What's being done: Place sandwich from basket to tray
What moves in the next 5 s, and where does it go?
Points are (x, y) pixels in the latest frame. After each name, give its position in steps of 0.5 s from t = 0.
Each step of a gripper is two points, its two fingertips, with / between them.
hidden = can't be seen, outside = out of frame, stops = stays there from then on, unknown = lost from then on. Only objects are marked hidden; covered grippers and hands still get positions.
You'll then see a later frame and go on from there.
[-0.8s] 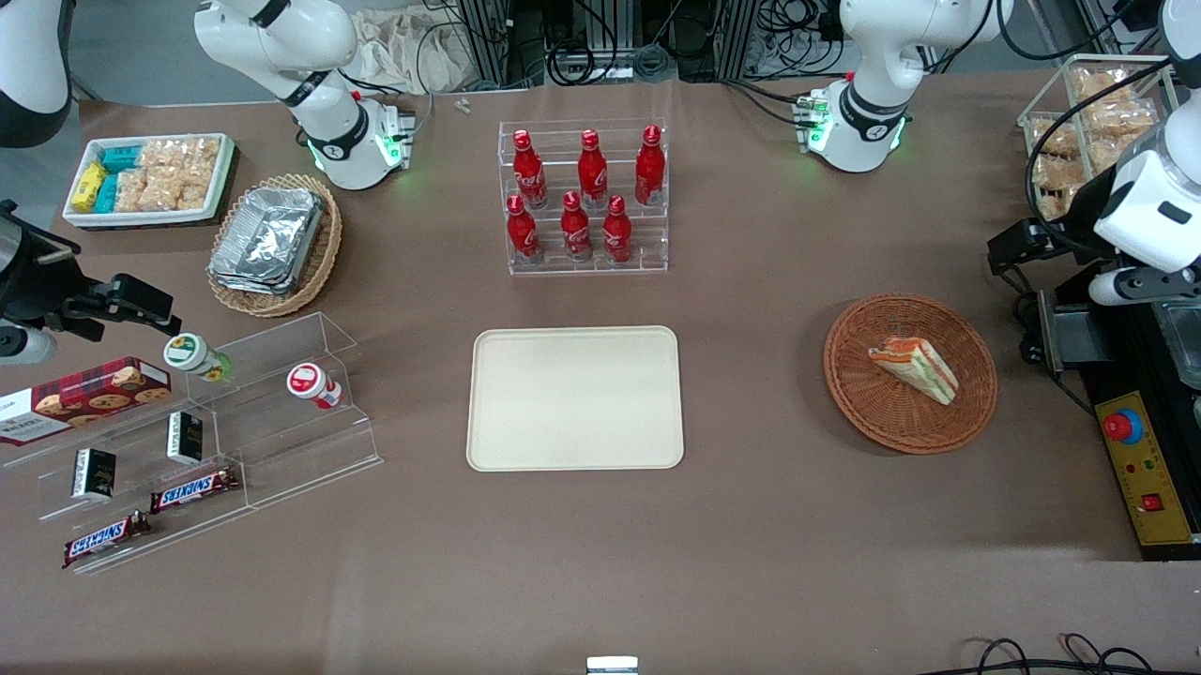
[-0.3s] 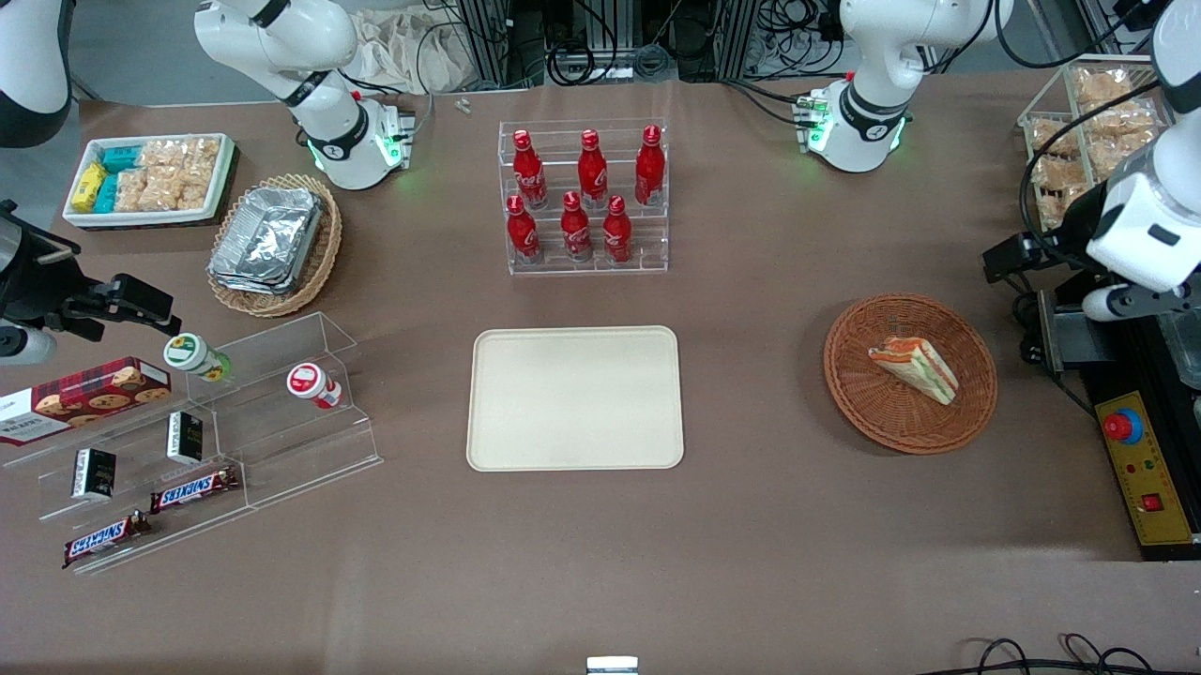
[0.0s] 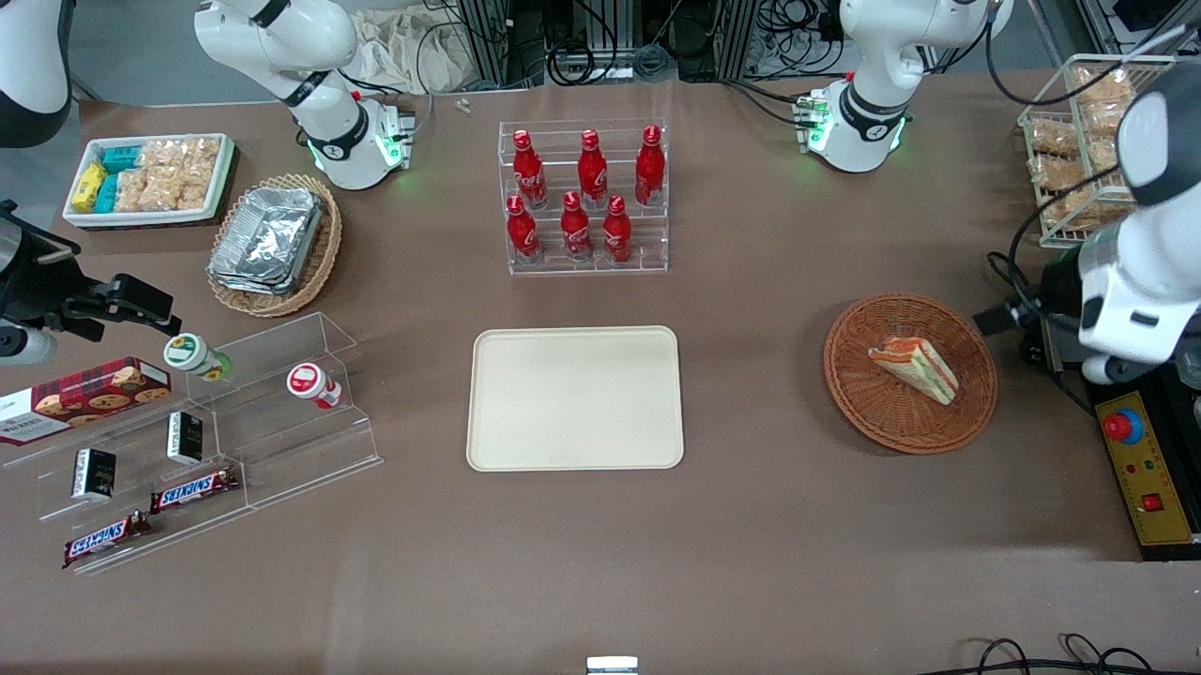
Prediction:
triangular sandwich: (916, 367) (916, 367) (916, 367) (916, 367) (853, 366) (786, 364) (719, 362) (684, 374) (650, 386) stops
gripper: (981, 325)/(1041, 294) (956, 378)/(989, 334) (921, 381)/(950, 339) (906, 379)/(930, 346) (936, 337)/(948, 323) (856, 294)/(867, 289) (703, 330)/(714, 330) (655, 367)/(665, 368) (633, 376)/(658, 377) (629, 378)/(682, 375) (758, 331)/(824, 324)

